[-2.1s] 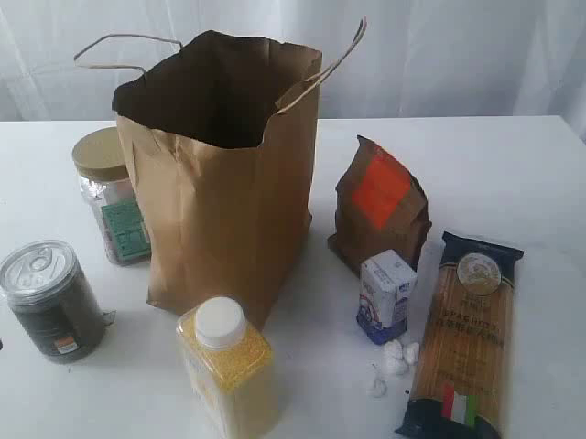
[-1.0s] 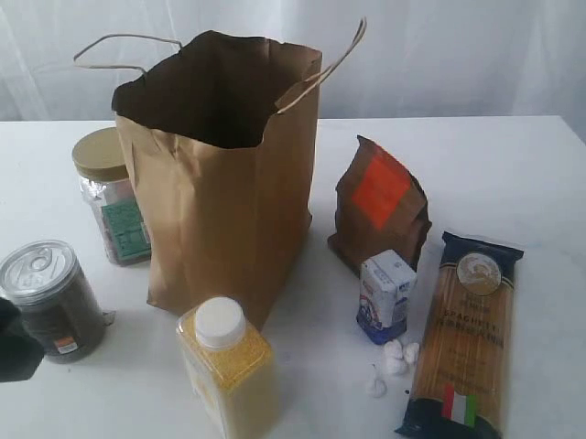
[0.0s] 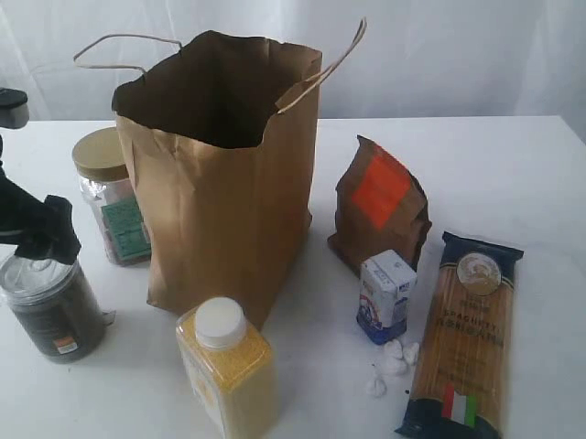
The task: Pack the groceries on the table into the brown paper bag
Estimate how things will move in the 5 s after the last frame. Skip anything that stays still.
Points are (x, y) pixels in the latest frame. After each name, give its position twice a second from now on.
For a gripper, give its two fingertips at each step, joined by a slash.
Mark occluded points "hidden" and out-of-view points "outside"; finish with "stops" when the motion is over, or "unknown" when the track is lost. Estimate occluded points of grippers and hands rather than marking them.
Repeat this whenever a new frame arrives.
dark can with silver lid: (52, 302) (52, 302) (52, 302) (52, 302) (50, 303) (20, 181) (115, 73) (188, 74) (203, 134) (206, 150) (212, 162)
left gripper: (38, 255)/(73, 257) (41, 278)/(77, 282) (43, 302)/(82, 307) (45, 303)/(83, 308) (42, 298)/(77, 302) (8, 169)/(24, 174) outside outside (189, 124)/(221, 132) (191, 140)/(222, 146) (197, 143)/(229, 146)

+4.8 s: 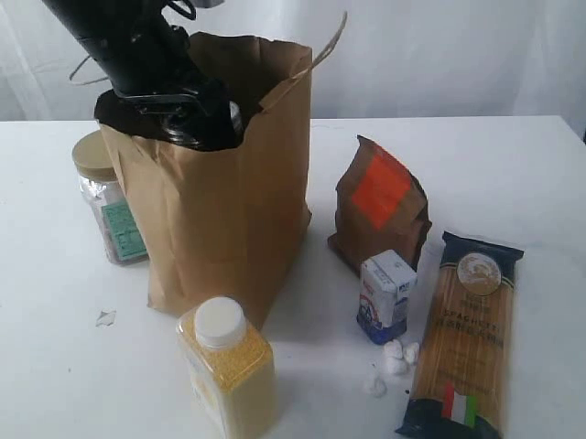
left gripper: (197, 141)/(228, 146) (197, 145)/(230, 145) (204, 115)/(231, 116) (210, 85)/(233, 86) (215, 40)/(232, 36) outside outside outside outside outside outside

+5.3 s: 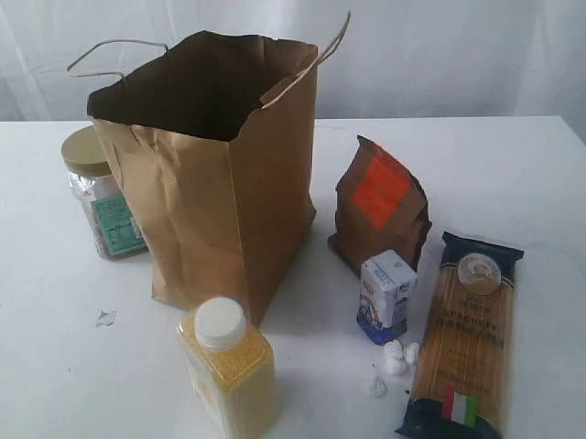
right gripper: outside outside outside outside outside outside (511, 100)/(510, 127) outside outside (443, 244)/(479, 269) (340, 230)/(373, 245)

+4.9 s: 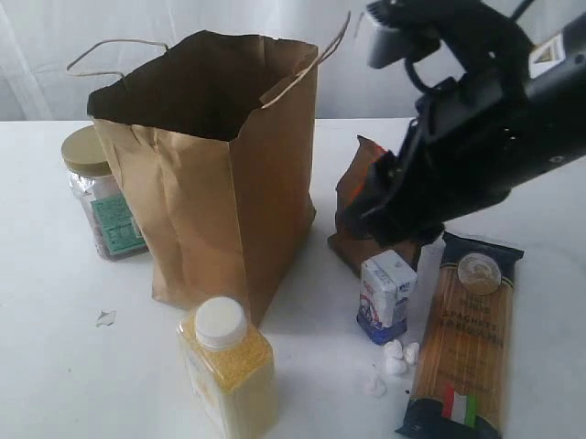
yellow grain bottle with white cap: (228, 371) (228, 371) (228, 371) (227, 373) (221, 379) (146, 353) (69, 299) (70, 127) (129, 28) (194, 40) (216, 74)
right gripper: (348, 222)/(381, 238) (285, 283)/(324, 291) (222, 343)/(268, 344) (170, 395)/(223, 387) (166, 413)/(226, 392) (83, 416)/(151, 375) (1, 391)/(72, 332) (4, 216)/(66, 161) (43, 75)/(111, 38) (101, 54)/(167, 38) (137, 84)/(193, 76)

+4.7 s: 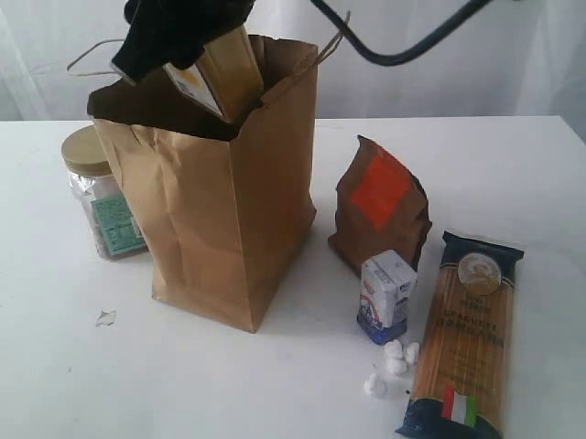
yellow grain bottle with white cap: (210, 60) (220, 83) (230, 108) (241, 134) (234, 142) hidden hidden hidden hidden hidden hidden
brown paper bag with handles: (212, 177) (212, 177) (218, 176) (228, 175) (221, 175) stops
right gripper: (124, 73)/(183, 62) (146, 91)/(200, 86) (165, 104)/(214, 105) (181, 112)/(227, 121) (181, 93)/(236, 119) (181, 46)/(228, 62) outside outside (23, 62)/(57, 46) outside outside

